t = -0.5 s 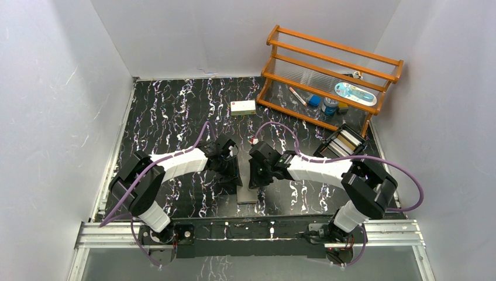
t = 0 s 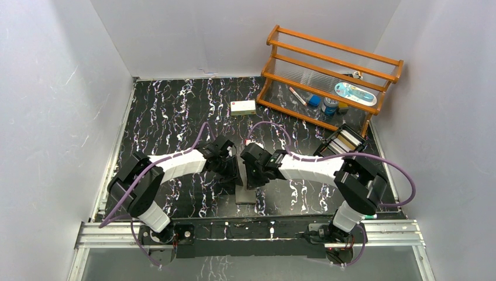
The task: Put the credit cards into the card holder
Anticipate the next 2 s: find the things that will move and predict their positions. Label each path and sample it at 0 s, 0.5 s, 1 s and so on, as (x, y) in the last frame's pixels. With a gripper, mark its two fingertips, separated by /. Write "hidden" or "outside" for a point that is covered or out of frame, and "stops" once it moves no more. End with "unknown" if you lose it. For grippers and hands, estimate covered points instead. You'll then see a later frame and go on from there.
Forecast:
grey card holder: (246, 190) (246, 188) (249, 182) (253, 174) (253, 174)
robot's left gripper: (236, 186)/(242, 184) (235, 186)/(242, 184) (226, 161)/(232, 158) (204, 129)/(226, 123) (194, 135)/(215, 133)
robot's right gripper: (248, 187)/(249, 187) (248, 186)/(249, 186) (253, 168)/(254, 168) (252, 146)/(272, 144) (274, 140)/(296, 141)

